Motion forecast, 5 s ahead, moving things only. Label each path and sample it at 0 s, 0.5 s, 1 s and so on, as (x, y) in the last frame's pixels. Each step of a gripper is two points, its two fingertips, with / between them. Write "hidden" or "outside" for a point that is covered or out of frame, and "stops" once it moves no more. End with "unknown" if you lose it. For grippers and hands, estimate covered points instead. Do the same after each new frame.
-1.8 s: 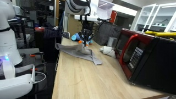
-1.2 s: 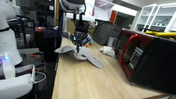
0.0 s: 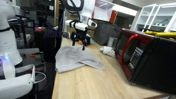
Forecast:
gripper: (83, 50)/(74, 46) (87, 55)/(78, 52) (88, 59)/(80, 56) (86, 63)/(80, 60) (91, 65)/(83, 62) (95, 67)/(87, 65) (92, 65)/(86, 61) (85, 66)/(79, 61) (84, 66)/(77, 60) (81, 66)/(78, 62) (80, 63)/(80, 63)

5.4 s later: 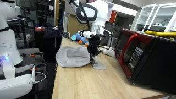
gray towel: (77, 57) (81, 61) (83, 64) (83, 64) (83, 64) (83, 64) (83, 64) (81, 63) (78, 62) stops
gripper: (91, 61)/(91, 61) (105, 67)/(105, 67) (115, 72)/(109, 71) (103, 63)/(94, 57) (87, 55)/(80, 50) (75, 51)/(73, 50) (70, 53)/(70, 53) (68, 51)/(68, 51) (66, 45)/(66, 45) (74, 41)/(71, 39) (79, 42)/(75, 38)

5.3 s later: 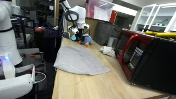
gray towel: (78, 61) (78, 61) (78, 61) (78, 60) (78, 58) (78, 55) stops
gripper: (82, 44)/(77, 41) (84, 47)/(83, 46) (81, 49)/(81, 49) (81, 49)/(81, 49) (80, 47)/(80, 47) (82, 46)/(81, 46) (84, 46)/(81, 44) (86, 51)/(80, 48) (79, 57)/(73, 53) (75, 59)/(68, 54) (73, 59)/(65, 55)

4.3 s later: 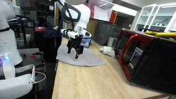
gray towel: (78, 55) (78, 55) (78, 55) (78, 55) (79, 55) (80, 54) (78, 51) (76, 48) (74, 47) (73, 47) (73, 46)
gripper: (77, 58)/(69, 54) (73, 59)/(65, 55) (71, 60)/(65, 58) (68, 59)/(67, 59) (71, 56)/(70, 55) (76, 48)/(76, 48) (77, 40)/(77, 40) (74, 33)/(73, 33) (65, 34)/(65, 34) (62, 36)/(62, 36) (61, 35)/(61, 35)

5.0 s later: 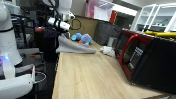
gray towel: (73, 46) (71, 46) (74, 48) (74, 48) (74, 48) (74, 48) (74, 48) (75, 48) (77, 49) (81, 52) (84, 54)
gripper: (61, 35)/(61, 35) (60, 34)/(59, 34) (61, 34)/(56, 33) (70, 38)/(62, 36) (76, 42)/(69, 40) (86, 43)/(81, 40) (89, 51)/(85, 48) (91, 53)/(89, 51) (93, 54)/(93, 53) (97, 58)/(97, 58) (102, 62)/(99, 60)

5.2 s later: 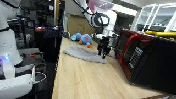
gripper: (104, 58)/(100, 56) (100, 48)/(94, 45) (88, 46)/(82, 42) (79, 47)/(74, 42) (75, 50)/(72, 45) (69, 53)/(69, 48) (66, 52)/(68, 48) (67, 53)/(70, 49) (67, 53)/(69, 49) (69, 53)/(71, 49) (66, 56)/(70, 52)

